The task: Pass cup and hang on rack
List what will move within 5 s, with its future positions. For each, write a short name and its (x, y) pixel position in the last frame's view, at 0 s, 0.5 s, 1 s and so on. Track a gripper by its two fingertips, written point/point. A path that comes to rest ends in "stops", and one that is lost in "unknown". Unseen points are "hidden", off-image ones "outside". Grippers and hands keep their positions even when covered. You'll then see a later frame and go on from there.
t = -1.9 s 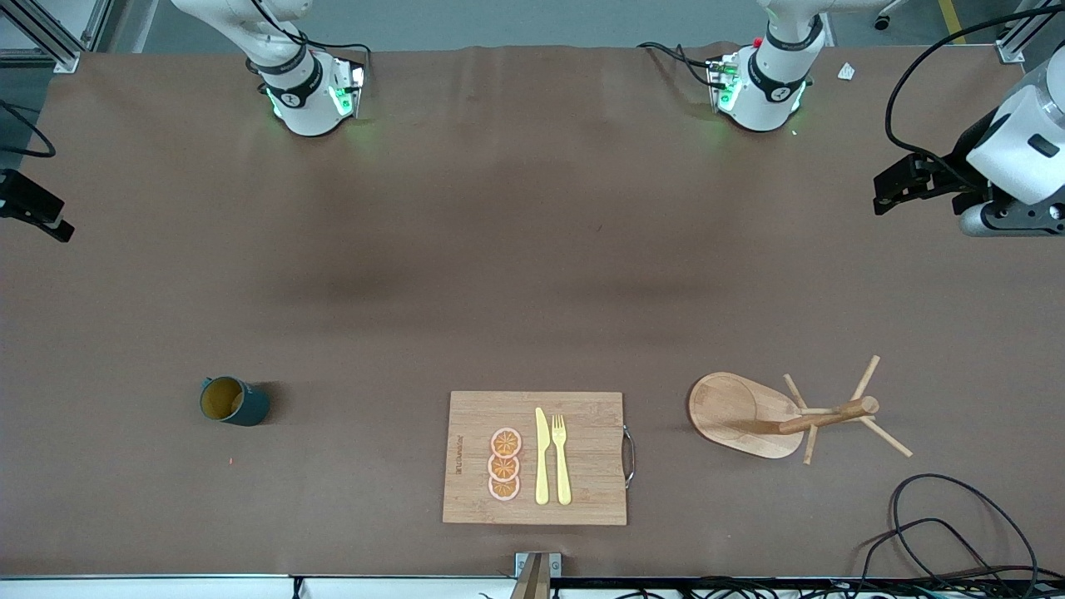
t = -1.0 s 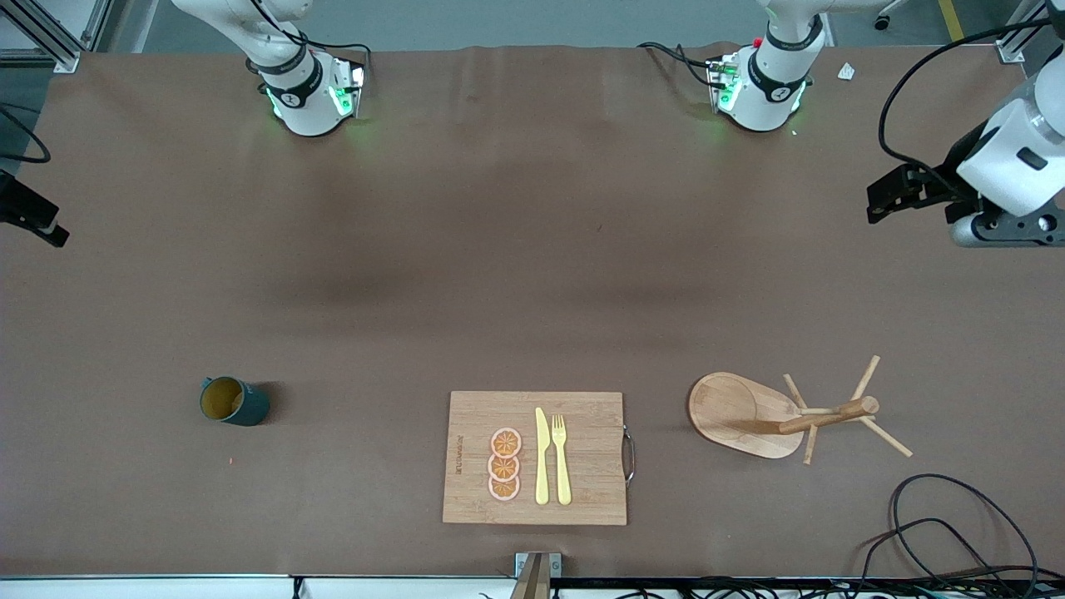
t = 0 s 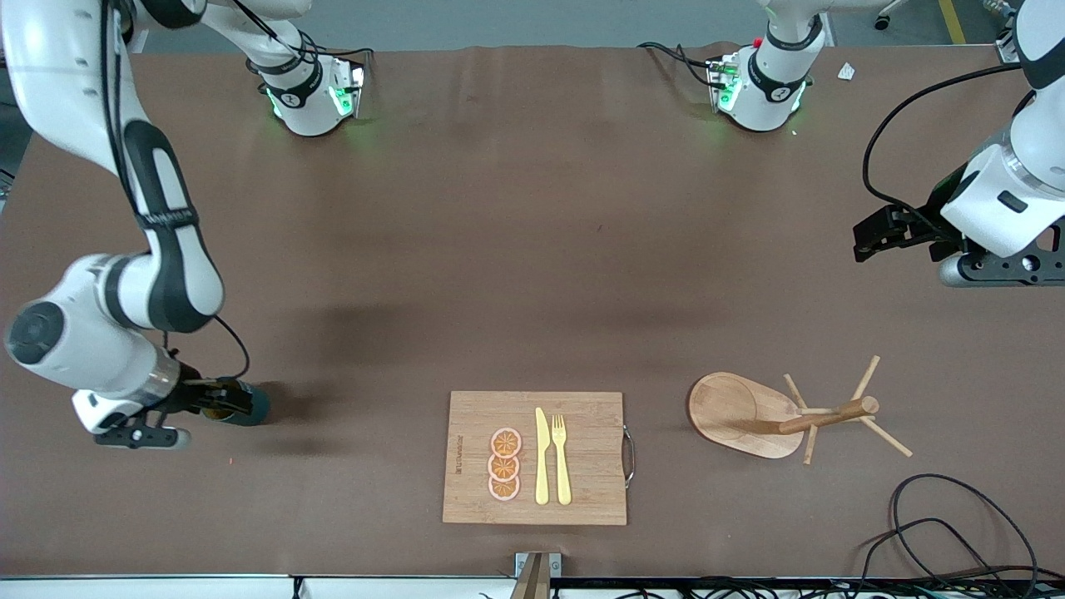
dark teal cup: (233, 401) (238, 402) (243, 404) (268, 398) (397, 349) (510, 319) (539, 318) (547, 324) stops
robot's left gripper: (860, 256)/(930, 255) (860, 257)/(930, 256) (860, 259)/(930, 258) (860, 263)/(929, 262) (861, 265)/(931, 264) (862, 266)/(931, 265) (862, 266)/(931, 265) (861, 266)/(930, 265) (839, 261)/(909, 263) (794, 255)/(863, 252) (734, 241)/(801, 230)
robot's right gripper: (198, 409)/(245, 410) (237, 416)/(265, 417) (249, 410)/(259, 410) (278, 394)/(280, 394) (403, 350)/(405, 349) (517, 310)/(519, 309) (556, 322)/(558, 321) (565, 325)/(576, 319) (501, 355)/(546, 337) (305, 392)/(368, 392) (216, 410)/(278, 416)

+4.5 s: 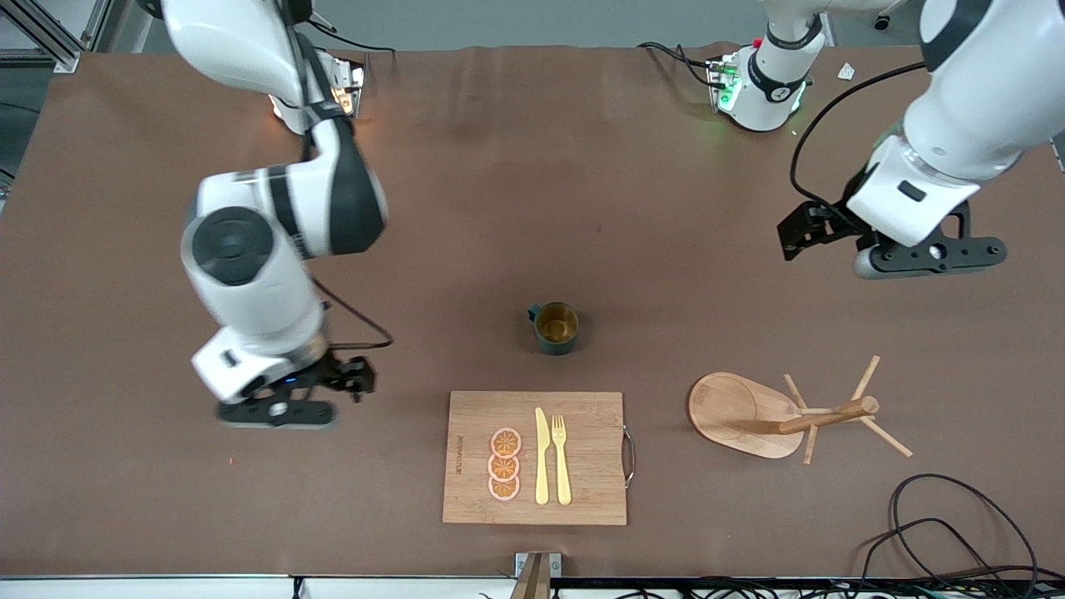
robot's left gripper: (790, 254)/(858, 250) (729, 240)/(797, 228) (650, 227)/(712, 207) (578, 222)/(632, 195) (530, 230)/(574, 200) (511, 259)/(552, 231) (503, 290)/(538, 264) (511, 316)/(536, 295) (509, 328)/(533, 310) (524, 323)/(543, 305) (526, 320)/(539, 308)
robot's right gripper: (294, 394)/(358, 395) (209, 411)/(271, 416) (97, 373)/(160, 382) (38, 313)/(102, 320) (26, 257)/(92, 262) (52, 240)/(115, 242) (47, 214)/(114, 217) stops

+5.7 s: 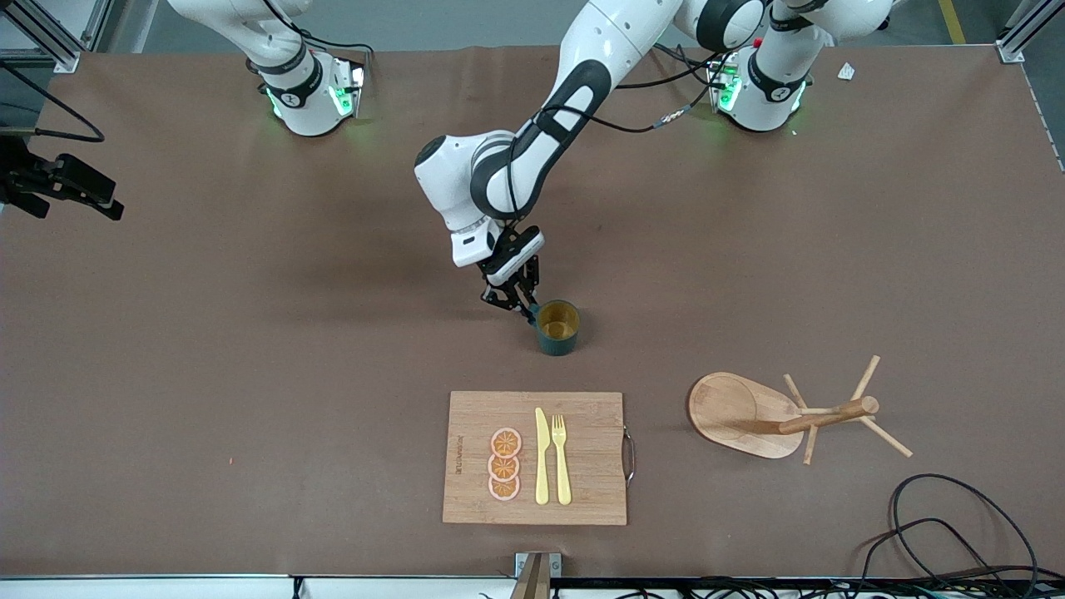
dark teal cup: (556, 326) (551, 325) (569, 330) (619, 344) (676, 361) (734, 377) (760, 394) (798, 410) (815, 418) (819, 422) (822, 426)
robot's left gripper: (527, 314)/(534, 308) (521, 311)/(528, 304) (536, 316)/(542, 306) (598, 338)/(600, 325) (707, 361)/(708, 346) (770, 378)/(770, 364) (797, 401)/(794, 387) (837, 414)/(832, 399) (856, 423)/(850, 408) (849, 428)/(843, 413) (867, 432)/(862, 417)

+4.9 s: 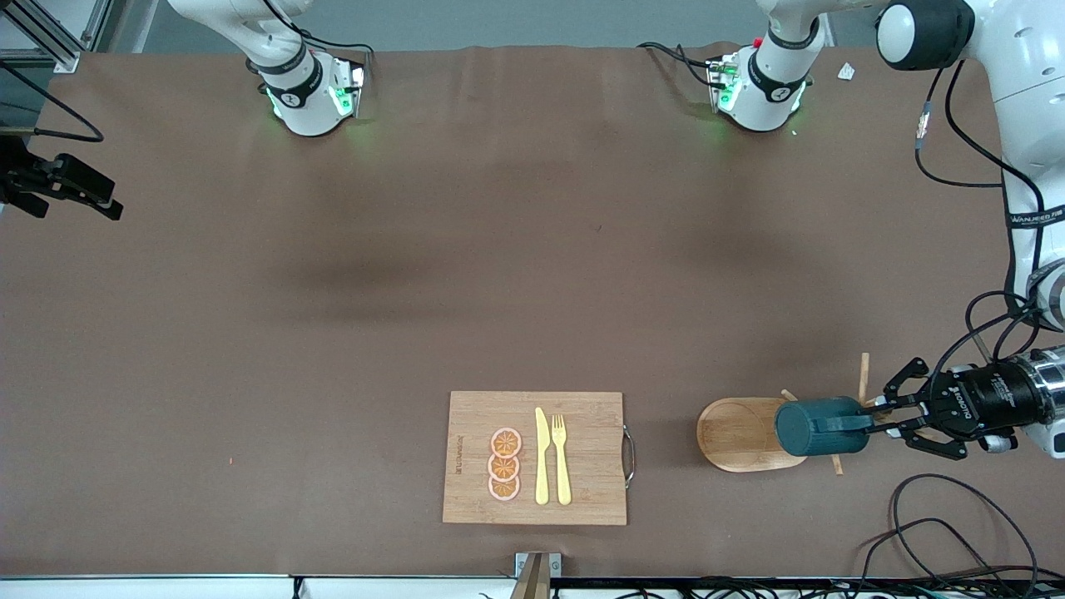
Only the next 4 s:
robot's left gripper: (866, 431)/(860, 417) (870, 433)/(864, 418) (874, 442)/(860, 411) (898, 452)/(870, 388) (872, 395)/(865, 336) (845, 323)/(892, 295) (901, 266)/(965, 259) (901, 198)/(971, 195) (879, 176)/(948, 173)

